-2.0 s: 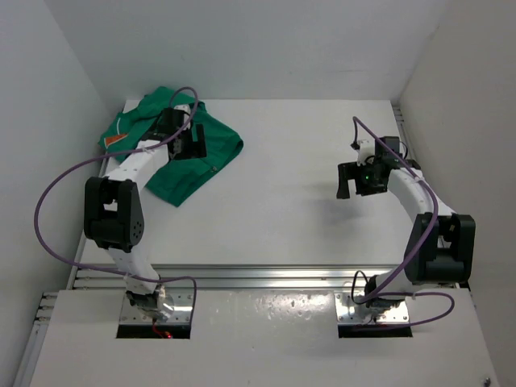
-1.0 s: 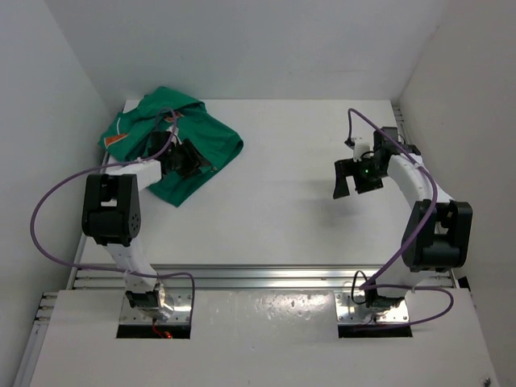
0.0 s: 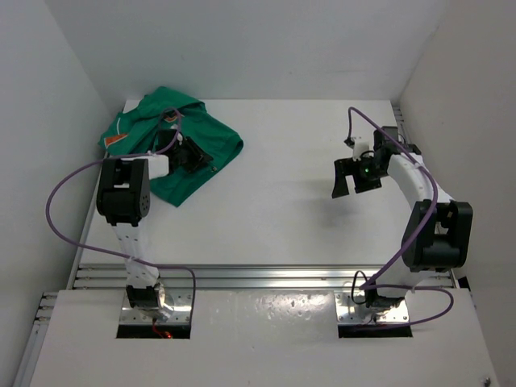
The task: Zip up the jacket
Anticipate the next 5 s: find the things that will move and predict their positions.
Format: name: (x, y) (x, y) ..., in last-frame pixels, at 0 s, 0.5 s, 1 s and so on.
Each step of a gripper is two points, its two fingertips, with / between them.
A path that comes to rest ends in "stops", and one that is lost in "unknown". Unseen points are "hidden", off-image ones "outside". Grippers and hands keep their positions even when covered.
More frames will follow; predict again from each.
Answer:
green jacket: (173, 143) (173, 143) (175, 143) (181, 152) (187, 160) (189, 162) (189, 162) (189, 162) (190, 163) (195, 167) (195, 167)
robot's left gripper: (207, 163)/(212, 158) (209, 162)/(212, 158) (215, 155)/(215, 154) (224, 165)/(224, 165) (228, 170)/(228, 170) (228, 159)/(228, 159) (233, 151)/(233, 151) (237, 149)/(237, 149) (236, 151)/(237, 151) (208, 146)/(216, 146) (202, 190)/(207, 190)
robot's right gripper: (334, 195)/(355, 191) (334, 192)/(355, 188) (324, 192)/(342, 188) (287, 156)/(301, 155) (257, 158)/(266, 162) (243, 161)/(251, 166) (237, 159)/(243, 164) (236, 161)/(238, 163) (237, 162)/(237, 162) (260, 175)/(260, 175) (247, 167)/(247, 167)

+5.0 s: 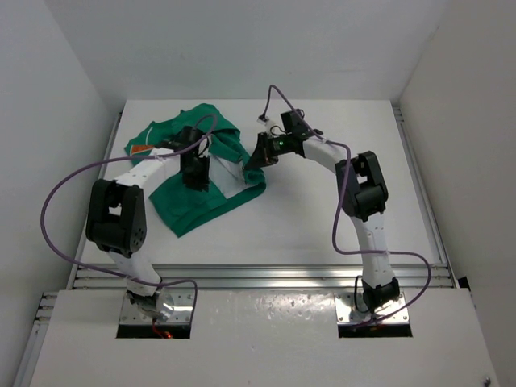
green jacket: (195, 167) (196, 167) (211, 161) (244, 158) (241, 161) (242, 161) (242, 160) (242, 160) (243, 160) (243, 161) (249, 162)
robot's left gripper: (202, 190)/(207, 190) (178, 204)/(183, 204) (189, 187)/(192, 187) (217, 172)/(220, 172) (210, 182)/(219, 184) (227, 190)/(245, 195) (231, 202)/(249, 207) (230, 204)/(244, 207) (234, 203)/(238, 204) (222, 190)/(222, 190) (176, 192)/(176, 192)
robot's right gripper: (247, 167)/(247, 167) (243, 183)/(243, 183) (255, 194)/(255, 194) (266, 207)/(266, 207) (263, 202)/(263, 202) (266, 199)/(266, 199) (267, 199)/(267, 199) (267, 200)/(267, 200) (267, 200)/(267, 200) (270, 201)/(270, 201) (284, 199)/(284, 199)

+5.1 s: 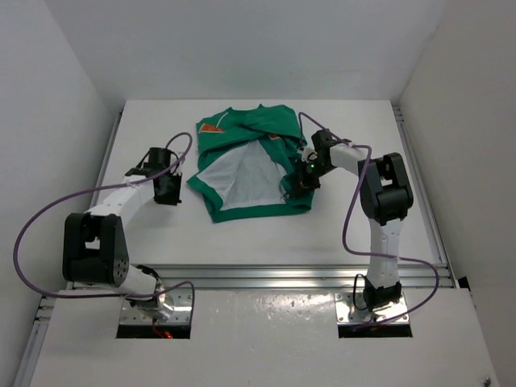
robot's left gripper: (176, 203)/(176, 203) (185, 195)/(197, 190) (196, 190)/(202, 185) (174, 168)/(174, 168) (205, 198)/(205, 198) (189, 213)/(189, 213) (173, 205)/(177, 214) (159, 172)/(179, 185) (167, 206)/(180, 205) (179, 207)/(187, 203) (188, 212)/(192, 205)
robot's right gripper: (291, 197)/(291, 197) (291, 197)/(291, 197) (286, 197)/(286, 197) (285, 195)/(285, 195) (285, 194)/(285, 194) (284, 194)/(284, 194) (284, 194)/(284, 194) (283, 194)/(283, 194) (282, 195)/(282, 195) (280, 194)/(280, 194) (278, 191)/(278, 191)

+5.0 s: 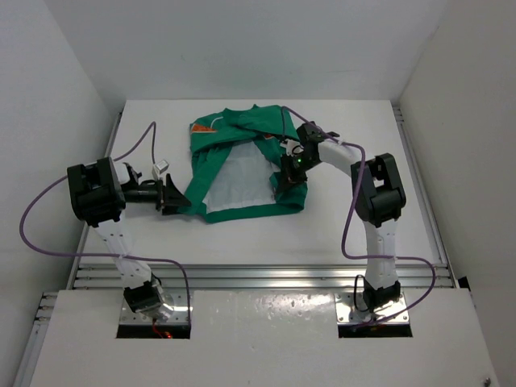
robot's left gripper: (188, 212)/(192, 205) (190, 215)/(193, 210) (193, 214)/(195, 211) (196, 209)/(196, 208) (213, 184)/(213, 184) (218, 159)/(218, 159) (231, 147)/(232, 147) (236, 147)/(236, 147) (233, 153)/(233, 153) stops
robot's right gripper: (278, 191)/(278, 191) (278, 191)/(278, 191) (277, 192)/(277, 192) (273, 190)/(273, 190) (256, 167)/(256, 167) (258, 177)/(258, 177) (255, 171)/(255, 171) (255, 170)/(255, 170) (255, 176)/(255, 176) (257, 163)/(257, 163) (262, 164)/(262, 164)

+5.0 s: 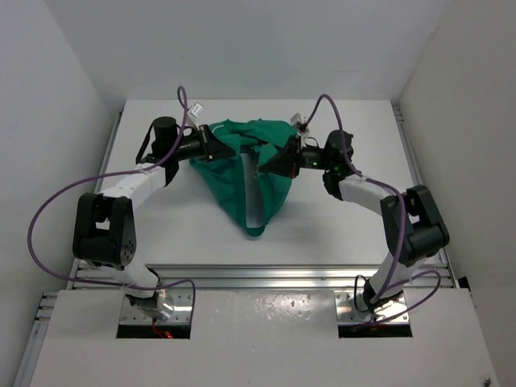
robot's left gripper: (235, 152)/(236, 152) (235, 146)/(236, 146) (236, 145)/(236, 145) (245, 143)/(245, 143) (246, 136)/(246, 136) (246, 133)/(246, 133) (249, 134)/(249, 134) (249, 133)/(249, 133) (249, 134)/(249, 134) (250, 136)/(250, 136) (251, 140)/(251, 140)
robot's right gripper: (261, 166)/(261, 166) (259, 161)/(259, 161) (259, 162)/(259, 162) (261, 146)/(261, 146) (259, 146)/(259, 146) (256, 149)/(256, 149) (255, 146)/(255, 146) stops

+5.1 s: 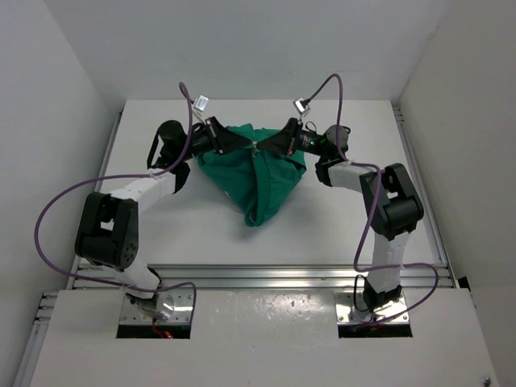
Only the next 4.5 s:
robot's left gripper: (251, 141)/(251, 141) (252, 144)/(252, 145) (254, 147)/(255, 147) (255, 147)/(255, 147) (254, 155)/(255, 155) (254, 160)/(255, 161) (252, 150)/(254, 150) (251, 143)/(255, 139) (252, 138)/(252, 138) (254, 145)/(254, 145)

